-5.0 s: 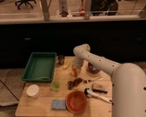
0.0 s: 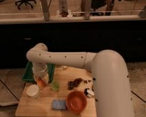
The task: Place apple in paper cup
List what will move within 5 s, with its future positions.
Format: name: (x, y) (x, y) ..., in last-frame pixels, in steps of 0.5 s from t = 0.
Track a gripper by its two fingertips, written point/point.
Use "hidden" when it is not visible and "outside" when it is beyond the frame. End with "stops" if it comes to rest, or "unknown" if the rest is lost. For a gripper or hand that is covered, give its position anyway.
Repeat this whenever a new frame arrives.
red apple: (42, 83) (41, 83) (40, 84) (39, 85) (39, 86) (38, 87) (37, 87) (37, 88) (36, 89) (35, 89) (35, 89)
white paper cup: (33, 91) (33, 91) (32, 92) (32, 92) (31, 92) (31, 93) (31, 93) (30, 94) stops
robot's right gripper: (42, 84)/(41, 84) (40, 86)/(39, 86) (39, 88)/(38, 88) (38, 89)/(37, 89) (37, 90)/(36, 90) (37, 91)/(36, 91) (37, 91)/(35, 91) (36, 91)/(35, 91) (36, 92)/(35, 92) (36, 92)/(35, 91) (35, 91)/(34, 91)

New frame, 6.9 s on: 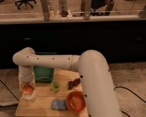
red apple: (28, 89) (29, 92) (29, 94) stops

